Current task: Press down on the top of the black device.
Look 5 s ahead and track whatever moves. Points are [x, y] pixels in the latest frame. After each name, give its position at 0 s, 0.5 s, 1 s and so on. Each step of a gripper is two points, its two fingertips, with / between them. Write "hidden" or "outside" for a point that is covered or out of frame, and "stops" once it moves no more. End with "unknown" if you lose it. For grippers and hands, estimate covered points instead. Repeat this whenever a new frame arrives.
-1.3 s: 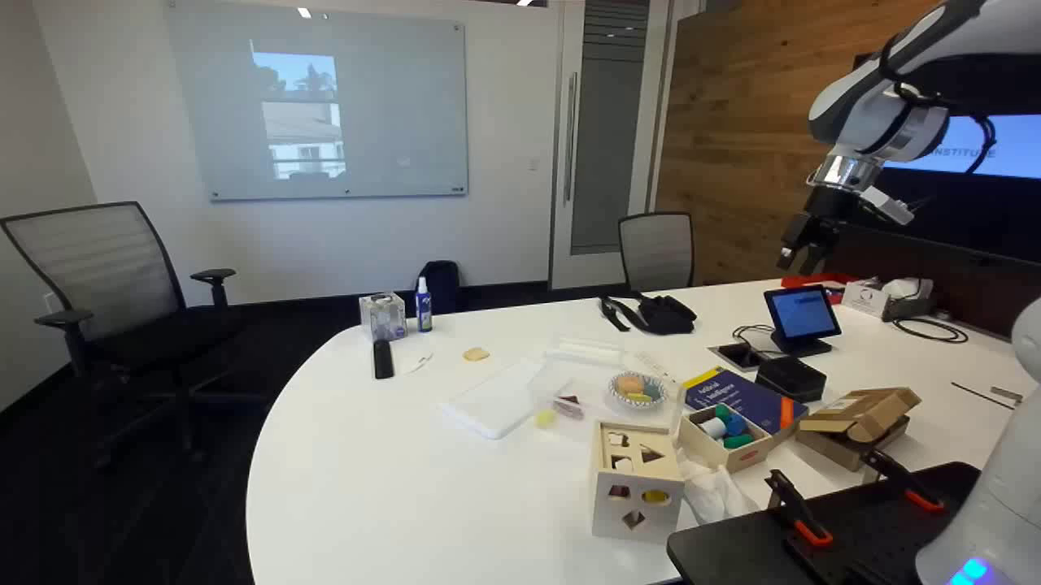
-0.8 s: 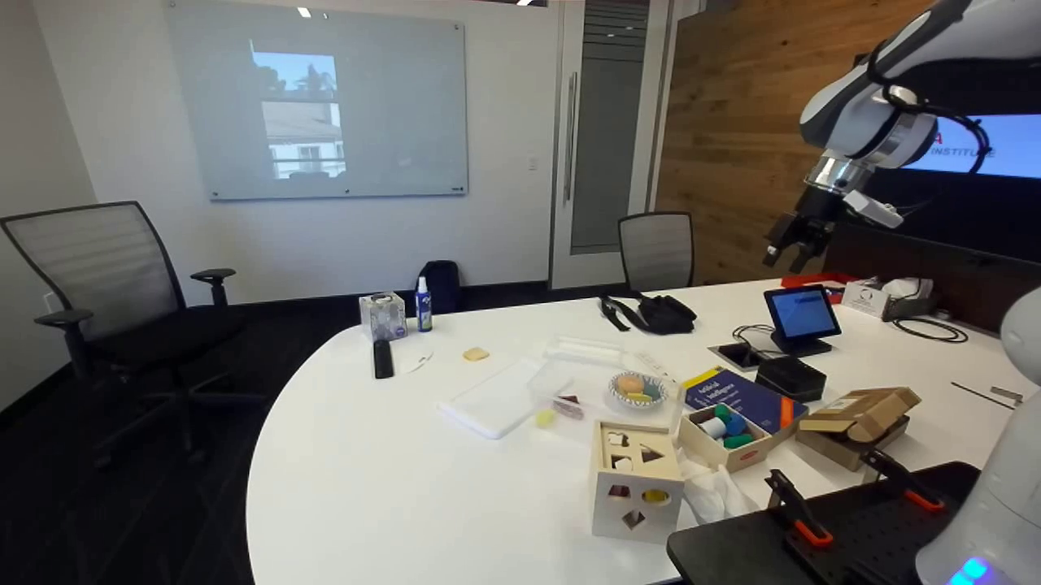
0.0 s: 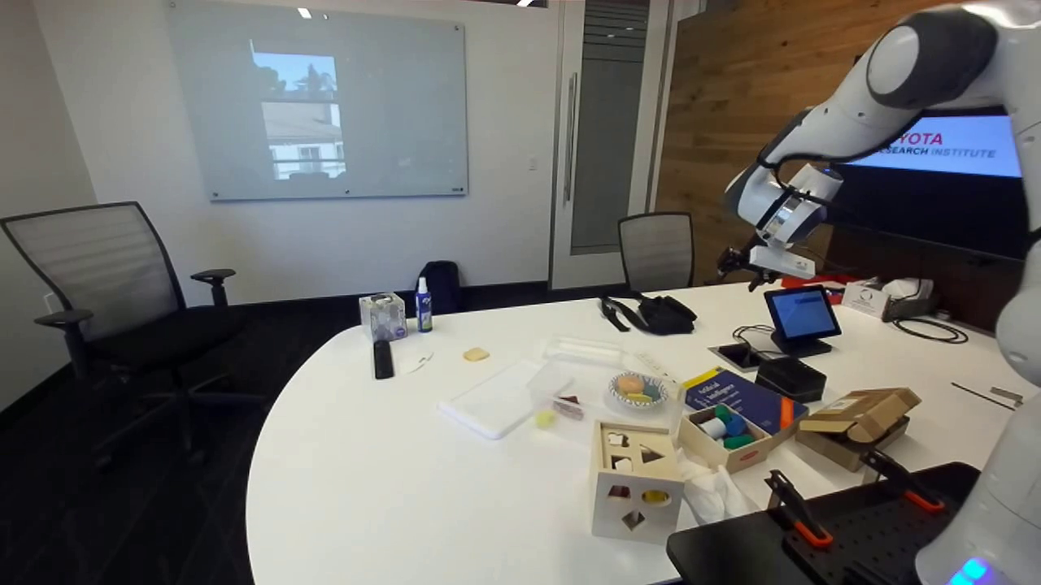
gripper: [750, 288]/[720, 281] [774, 305]/[762, 303] [803, 319]/[802, 319] [805, 348]/[804, 348] [798, 353]/[798, 353] [801, 358]/[800, 358] [797, 365]/[796, 365] [797, 367]/[796, 367] [797, 366]/[796, 366] [785, 340]/[784, 340] [776, 306]/[763, 304]

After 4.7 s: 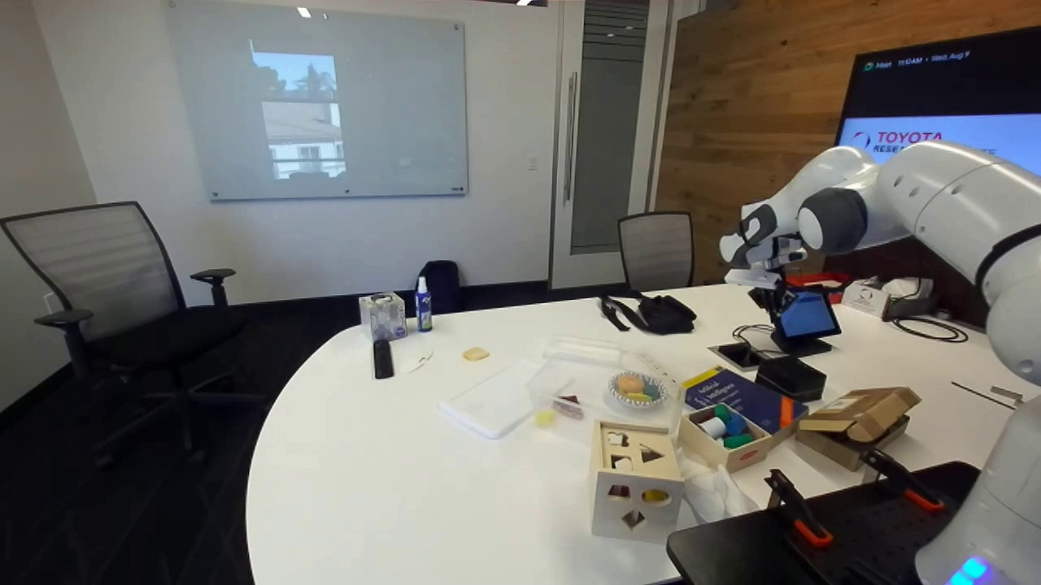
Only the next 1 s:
gripper: [777, 321]/[775, 321] [777, 300]/[755, 297] [781, 296]/[746, 291]

